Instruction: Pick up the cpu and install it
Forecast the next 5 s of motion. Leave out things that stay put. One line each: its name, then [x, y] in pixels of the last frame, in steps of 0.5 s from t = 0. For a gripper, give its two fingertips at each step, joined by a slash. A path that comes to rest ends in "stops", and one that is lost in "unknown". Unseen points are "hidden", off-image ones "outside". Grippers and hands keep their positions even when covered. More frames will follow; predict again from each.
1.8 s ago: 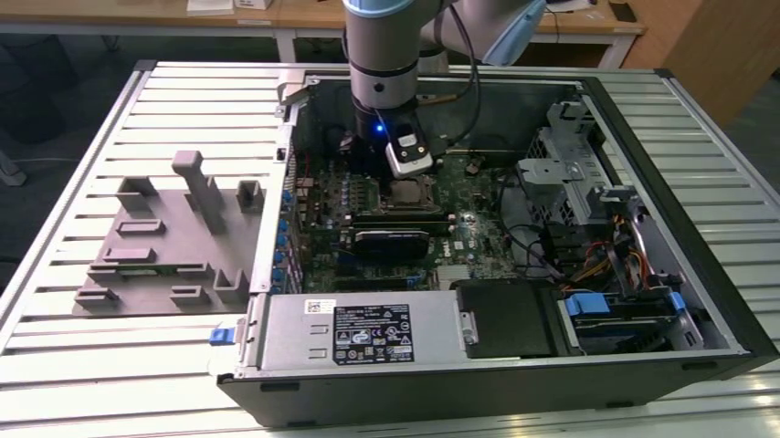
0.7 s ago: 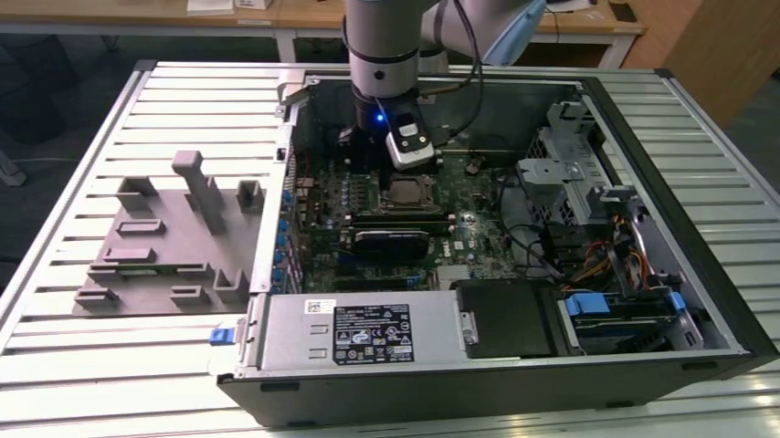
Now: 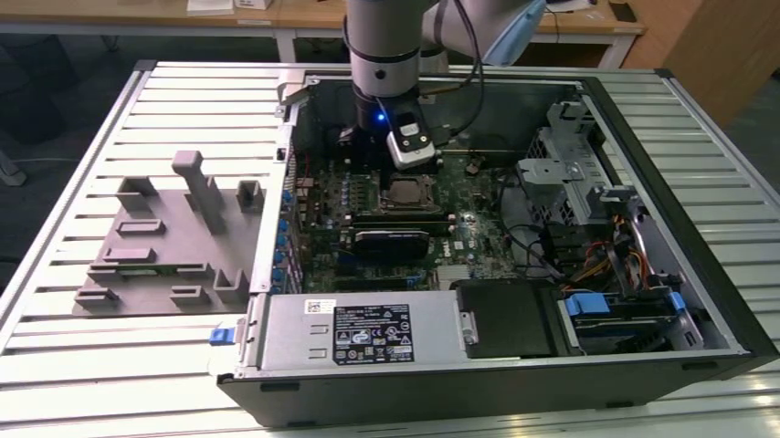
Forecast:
gripper: [387, 186]/[386, 186] [397, 185]/[397, 185] [404, 185]/[404, 185] [405, 181]/[404, 181] [405, 180]/[405, 180] [405, 179]/[405, 179] [405, 179]/[405, 179] [404, 179]/[404, 179] [400, 179]/[399, 179] [394, 179]/[394, 179] [389, 179]/[389, 179]

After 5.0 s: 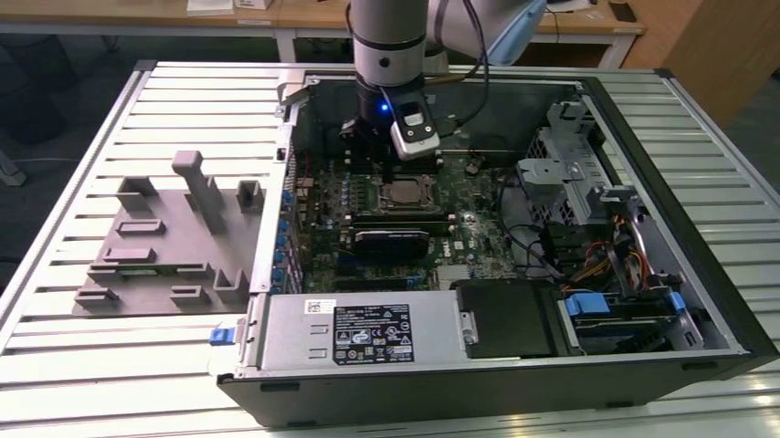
gripper: [389, 179]/[389, 179] [386, 179]/[385, 179] [382, 179]/[381, 179] [376, 180]/[375, 180] [370, 179]/[370, 179] [366, 177]/[366, 177] [365, 173]/[364, 173] [365, 170]/[364, 170] [364, 168]/[364, 168] [361, 165]/[361, 165] [359, 162]/[358, 162]

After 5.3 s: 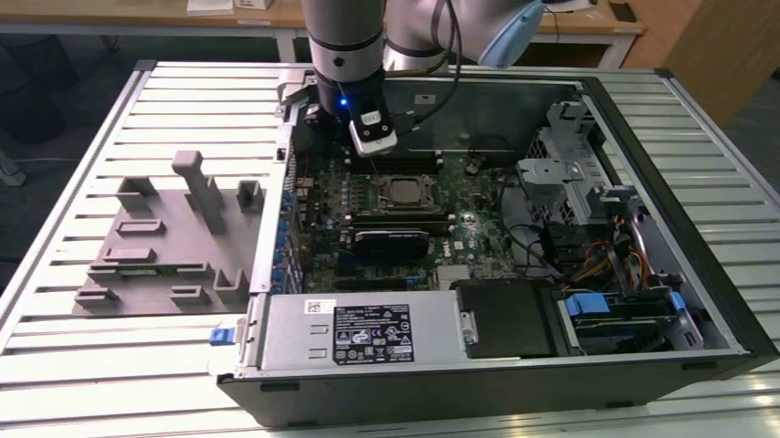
metal CPU socket lever: [375, 170] [375, 169] [375, 168] [374, 167] [374, 165] [375, 164] [375, 163] [375, 162] [378, 161] [390, 163] [401, 167]
gripper: [358, 160]/[358, 160] [358, 158]/[358, 158] [358, 155]/[358, 155] [358, 153]/[358, 153] [358, 150]/[358, 150] [358, 147]/[358, 147] [358, 147]/[358, 147] [360, 147]/[360, 147] [370, 147]/[369, 147] [381, 147]/[381, 146] [390, 147]/[390, 146]

